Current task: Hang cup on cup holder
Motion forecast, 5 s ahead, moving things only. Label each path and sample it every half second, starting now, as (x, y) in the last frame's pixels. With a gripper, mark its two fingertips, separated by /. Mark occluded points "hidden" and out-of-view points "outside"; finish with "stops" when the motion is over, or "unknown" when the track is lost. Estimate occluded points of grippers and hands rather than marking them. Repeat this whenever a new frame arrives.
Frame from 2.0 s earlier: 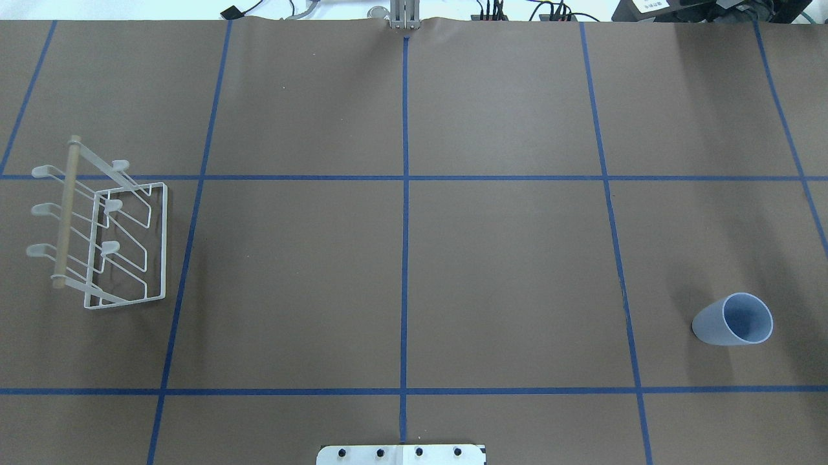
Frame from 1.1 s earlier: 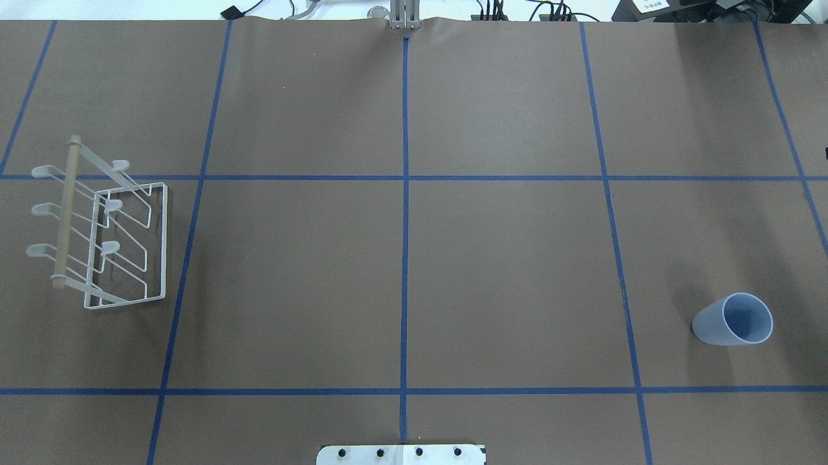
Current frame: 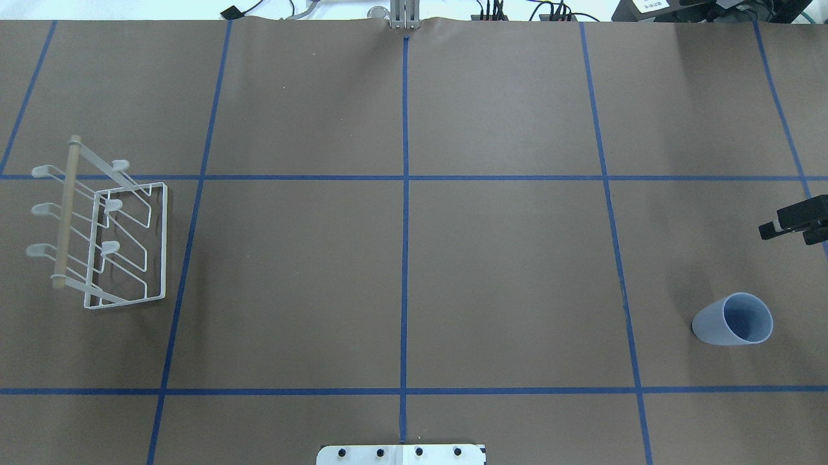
light blue cup: (734, 320) (734, 320) (734, 320) (734, 320) (734, 321) (731, 315) (713, 272) (668, 213) (597, 173) (531, 168) (469, 181)
robot's left gripper: outside outside outside outside outside outside outside outside outside/(33, 119) (58, 125)/(93, 99) (134, 130)/(163, 94)
robot's right gripper: (760, 235)/(800, 239) (760, 275)/(799, 276) (750, 307)/(793, 301) (749, 316)/(793, 308) (748, 321)/(772, 316) (756, 320)/(758, 320) (760, 289)/(762, 289) (691, 220)/(693, 220) (622, 177)/(624, 178) (537, 178)/(538, 180) (455, 200)/(456, 202)

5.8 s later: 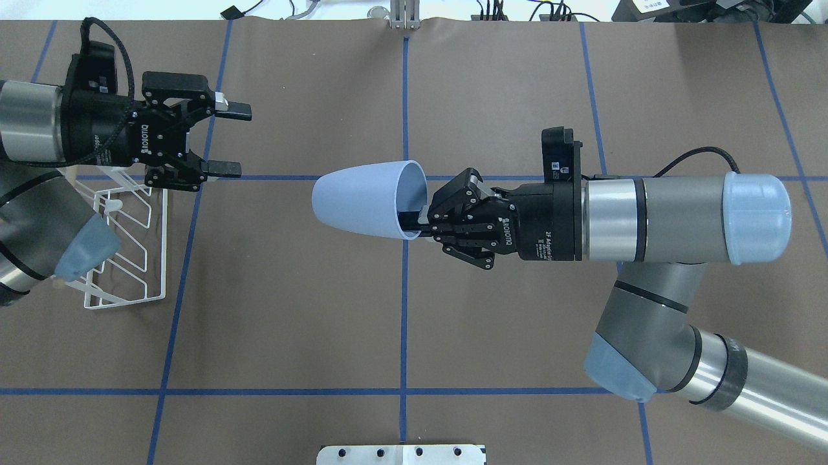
light blue cup: (371, 200) (362, 201) (352, 201) (339, 203) (322, 205) (305, 208) (297, 208) (289, 203) (286, 199) stops
robot's left gripper: (239, 169)/(250, 118) (256, 169)/(255, 106) (251, 174)/(243, 104) (254, 180)/(243, 106) (265, 205)/(256, 130) (263, 214)/(253, 133) (267, 220)/(257, 139) (269, 227)/(259, 145) (269, 227)/(259, 146) (274, 222)/(268, 157) (273, 217)/(267, 151)
robot's right gripper: (398, 223)/(399, 225) (389, 227)/(390, 229) (386, 227)/(387, 230) (367, 231)/(368, 234) (344, 233)/(345, 236) (337, 239)/(338, 242) (327, 238)/(327, 241) (321, 235)/(322, 238) (317, 232)/(318, 236) (318, 204)/(324, 238) (348, 170)/(355, 240)

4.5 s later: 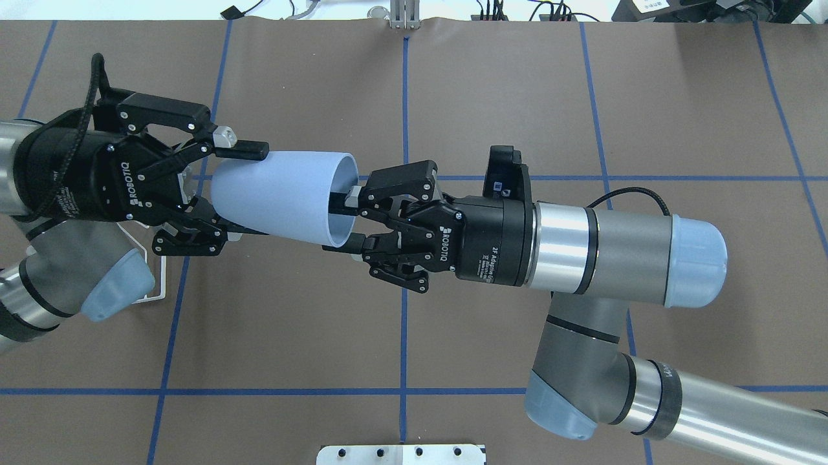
light blue cup: (286, 196) (286, 193) (283, 159) (199, 119) (125, 82) (91, 71) (74, 93) (64, 137) (80, 158) (92, 151) (100, 147)
robot's left gripper: (274, 222)/(267, 157) (273, 217)/(267, 151) (273, 179)/(269, 123) (202, 141)/(210, 101) (107, 90)/(125, 56) (66, 70)/(90, 46) (52, 80)/(86, 65) (25, 121)/(75, 116) (47, 147)/(98, 144) (59, 140)/(109, 138) (71, 135)/(119, 133)
robot's right gripper: (319, 203)/(324, 238) (349, 170)/(356, 239) (388, 173)/(395, 231) (443, 189)/(452, 230) (465, 183)/(478, 218) (507, 185)/(530, 202) (554, 171)/(591, 172) (606, 171)/(649, 164) (663, 164)/(706, 153) (670, 163)/(714, 153) (671, 163)/(715, 153)

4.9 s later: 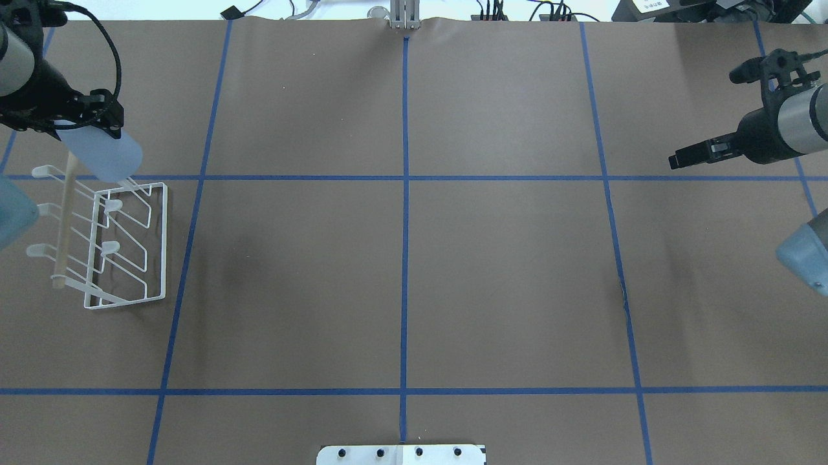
light blue cup: (100, 147) (102, 148) (106, 151) (109, 158) (120, 170) (137, 182) stops
robot's left gripper: (70, 135)/(119, 134) (75, 134)/(122, 134) (77, 136)/(124, 136) (85, 147)/(131, 147) (87, 152)/(133, 153) (87, 155)/(139, 156) (25, 139)/(88, 140) outside outside outside outside
robot's right gripper: (670, 163)/(714, 153) (673, 165)/(717, 155) (672, 164)/(716, 154) (672, 164)/(715, 155) (671, 164)/(715, 155) (672, 162)/(716, 153) (708, 137)/(756, 130) (796, 122)/outside outside outside outside

